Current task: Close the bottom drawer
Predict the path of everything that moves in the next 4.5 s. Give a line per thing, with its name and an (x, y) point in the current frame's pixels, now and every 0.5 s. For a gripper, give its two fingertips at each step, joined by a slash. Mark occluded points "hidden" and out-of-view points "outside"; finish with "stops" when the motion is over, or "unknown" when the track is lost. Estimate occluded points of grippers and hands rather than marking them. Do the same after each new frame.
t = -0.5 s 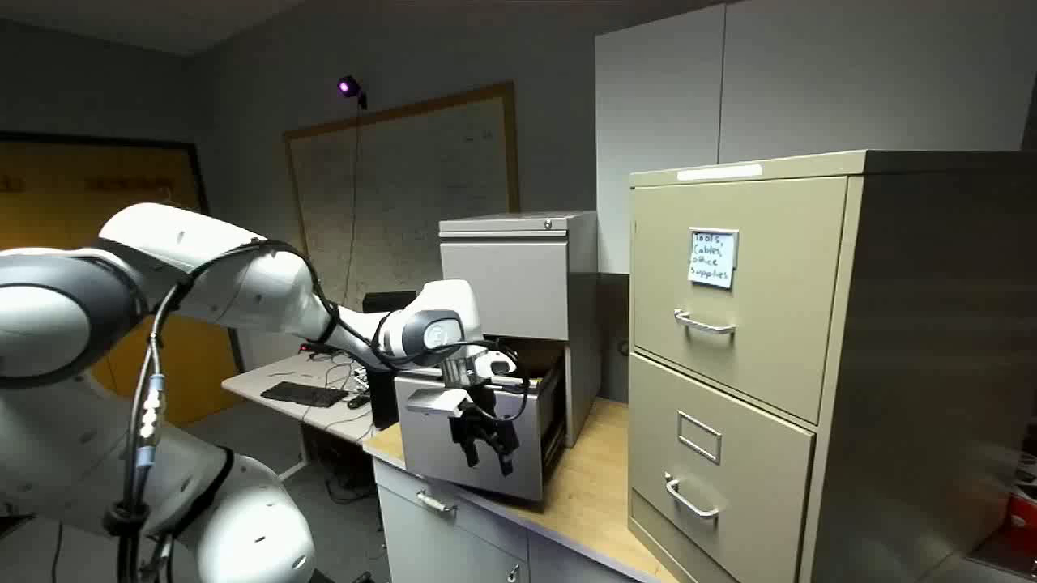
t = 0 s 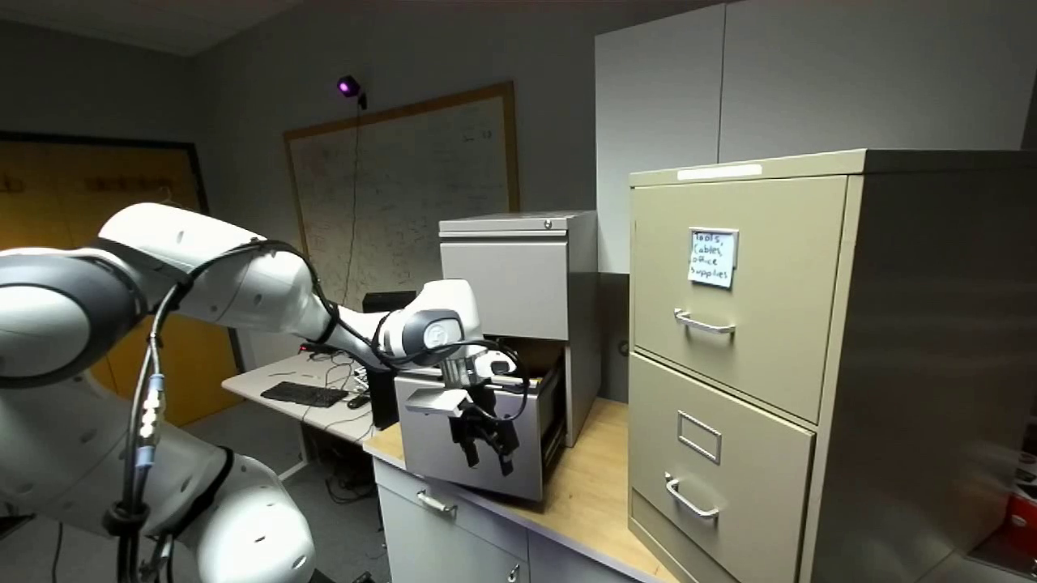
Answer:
gray metal drawer: (478, 424) (478, 424) (478, 424) (478, 424) (479, 424) (485, 417) (493, 408) (498, 400) (503, 393) (508, 387)
gripper: (509, 473)/(477, 465) (509, 473)/(477, 466) (514, 457)/(485, 451) (514, 421)/(505, 421) (518, 402)/(518, 402) (525, 402)/(525, 402) (532, 385)/(531, 385) (538, 367)/(538, 367) (545, 358)/(545, 358) (551, 352)/(550, 352)

